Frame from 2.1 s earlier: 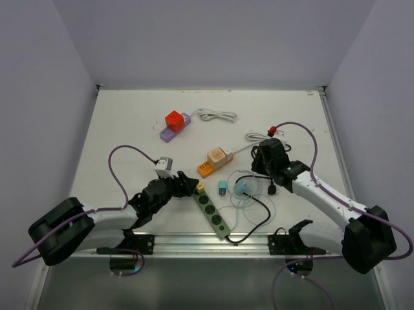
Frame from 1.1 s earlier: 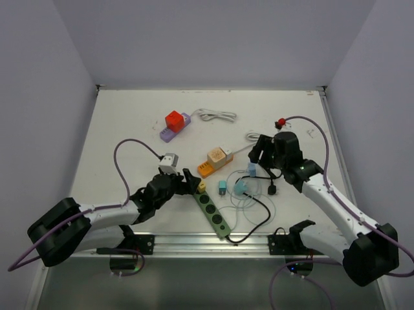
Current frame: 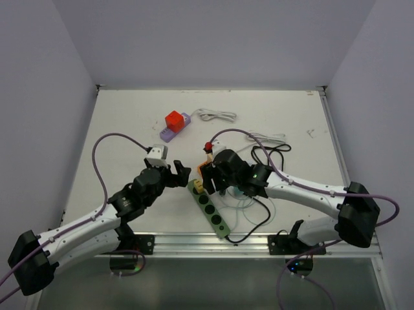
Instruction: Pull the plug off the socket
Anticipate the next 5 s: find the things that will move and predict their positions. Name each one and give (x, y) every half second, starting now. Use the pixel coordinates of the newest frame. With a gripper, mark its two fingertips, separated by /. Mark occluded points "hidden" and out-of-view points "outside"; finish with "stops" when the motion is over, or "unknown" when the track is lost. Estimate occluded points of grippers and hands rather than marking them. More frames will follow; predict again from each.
green power strip: (209, 209) (209, 209) (210, 207) (208, 200) (203, 197) (199, 195) (198, 195) (199, 194) (195, 195) (191, 194) (184, 187)
yellow plug: (200, 187) hidden hidden hidden (200, 173) (200, 171) (200, 171) (202, 170) (200, 171) stops
robot's left gripper: (171, 166)/(190, 168) (165, 172)/(184, 173) (167, 183)/(185, 185) (180, 187)/(194, 190) (191, 188)/(203, 191) (195, 190)/(205, 192) (199, 188)/(203, 188) (199, 186)/(204, 186) (196, 187)/(200, 188) (194, 187)/(198, 188) (183, 181)/(188, 181)
robot's right gripper: (203, 185)/(216, 178) (195, 190)/(207, 182) (198, 184)/(204, 181) (199, 176)/(204, 173) (199, 175)/(205, 173) (198, 171)/(204, 170) (198, 173)/(204, 172) (200, 173)/(206, 172) (197, 175)/(203, 174) (197, 175)/(202, 174) (195, 172)/(201, 171)

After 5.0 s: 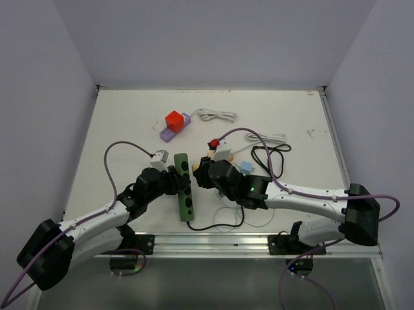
green power strip: (184, 187) (179, 188) (176, 187) stops
yellow plug: (197, 169) (212, 167) (252, 162) (258, 165) (261, 169) (261, 170) (261, 170) (261, 170) (261, 170) (261, 170) hidden
robot's left gripper: (184, 181)/(190, 181) (178, 181)/(184, 180) (177, 180)/(182, 179) (177, 179)/(182, 178) (170, 181)/(182, 179) (164, 171)/(181, 170) (163, 154)/(182, 154) (166, 131)/(187, 134) (158, 140)/(180, 144) (145, 135)/(168, 137) (135, 133)/(159, 133)
robot's right gripper: (195, 172)/(201, 170) (207, 171)/(213, 170) (251, 162)/(257, 164) (264, 167)/(269, 169) (261, 168)/(266, 170) (259, 168)/(268, 172) (258, 156)/(269, 160) (240, 148)/(253, 148) (226, 142)/(241, 140) (207, 128)/(228, 123) (179, 122)/(197, 114)

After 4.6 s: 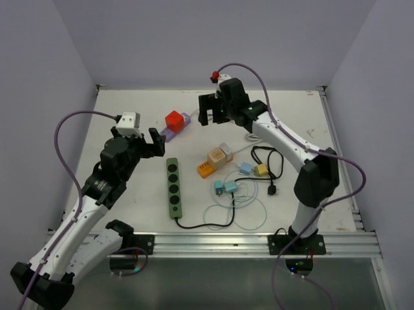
red cube plug: (175, 121) (175, 121) (175, 122) (175, 122) (176, 121) (185, 121) (187, 121) (185, 125) (184, 132) stops
purple power strip: (175, 128) (175, 128) (175, 128) (175, 128) (176, 128) (184, 128) (184, 128) (182, 132) (179, 139) stops
robot's left gripper: (140, 134)/(164, 136) (136, 134)/(161, 134) (140, 134)/(164, 135) (141, 135)/(165, 136) (140, 135)/(164, 136) (148, 136)/(171, 137) (157, 137)/(172, 133) (164, 140)/(176, 134) (165, 140)/(173, 135) (168, 145)/(175, 140) (170, 142)/(174, 139)
robot's right gripper: (200, 120)/(220, 115) (175, 125)/(193, 116) (169, 129)/(185, 118) (167, 126)/(182, 116) (169, 125)/(180, 118) (180, 124)/(191, 118) (188, 122)/(200, 118) (183, 126)/(196, 122) (177, 134)/(190, 129) stops

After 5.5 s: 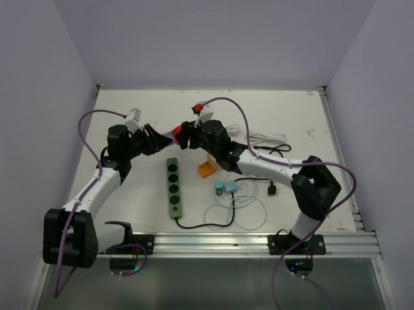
red cube plug: (182, 134) (176, 134) (177, 134) (177, 135) (183, 139) (188, 138) (190, 137) (194, 142) (195, 141) (198, 140) (201, 142)
purple power strip: (176, 136) (171, 134) (171, 132) (171, 133) (176, 138) (180, 136) (182, 133) (186, 138) (186, 138) (188, 136) (193, 139)
robot's left gripper: (165, 141)/(171, 140) (159, 140)/(166, 139) (160, 138)/(167, 138) (158, 137)/(166, 137) (165, 142)/(172, 141) (169, 142)/(175, 141) (170, 137)/(178, 138) (176, 147)/(183, 146) (175, 137)/(182, 138) (178, 137)/(185, 138) (182, 141)/(188, 141)
robot's right gripper: (176, 136)/(189, 131) (171, 137)/(183, 132) (172, 138)/(183, 134) (171, 138)/(182, 134) (179, 143)/(189, 140) (181, 143)/(193, 140) (183, 141)/(194, 138) (189, 151)/(200, 147) (189, 141)/(200, 139) (191, 143)/(201, 140) (196, 145)/(207, 142)

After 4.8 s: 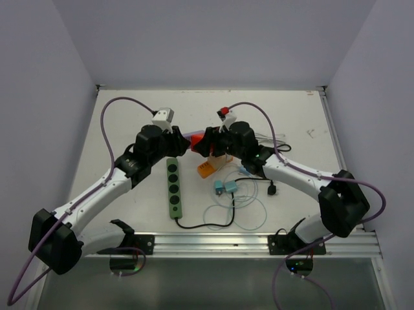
red cube plug: (201, 143) (199, 140) (191, 136) (192, 139) (192, 144) (189, 145) (188, 144) (190, 142) (192, 146) stops
purple power strip: (193, 138) (191, 139) (183, 136) (183, 138) (183, 144) stops
robot's left gripper: (181, 141)/(188, 141) (180, 141)/(186, 141) (173, 137)/(180, 137) (173, 138)/(180, 138) (173, 144)/(180, 143) (169, 144)/(175, 144) (167, 143)/(173, 143) (170, 141)/(176, 140) (170, 145)/(176, 144) stops
robot's right gripper: (194, 147)/(205, 144) (194, 143)/(206, 140) (186, 139)/(197, 138) (186, 141)/(197, 140) (187, 148)/(197, 146) (185, 149)/(193, 148) (182, 148)/(192, 146) (185, 145)/(196, 144) (187, 149)/(197, 148) (187, 148)/(198, 147) (190, 148)/(200, 147)

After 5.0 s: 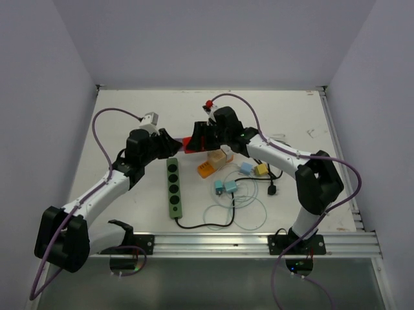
red cube plug: (193, 144) (205, 146) (214, 138) (239, 136) (260, 141) (266, 147) (264, 152) stops
purple power strip: (183, 143) (164, 145) (162, 139) (164, 134) (164, 136) (163, 139) stops
robot's left gripper: (173, 144)/(179, 143) (153, 147)/(159, 145) (155, 142)/(161, 140) (158, 132)/(162, 130) (150, 148)/(162, 141) (142, 147)/(158, 138) (140, 141)/(158, 134) (146, 135)/(165, 132) (151, 134)/(170, 134) stops
robot's right gripper: (189, 147)/(200, 146) (201, 147)/(211, 148) (204, 143)/(214, 143) (231, 133)/(241, 136) (254, 142)/(266, 146) (261, 145)/(273, 150) (260, 145)/(278, 152) (237, 130)/(258, 137) (213, 135)/(234, 144) (221, 146)/(239, 157) (219, 143)/(236, 155)

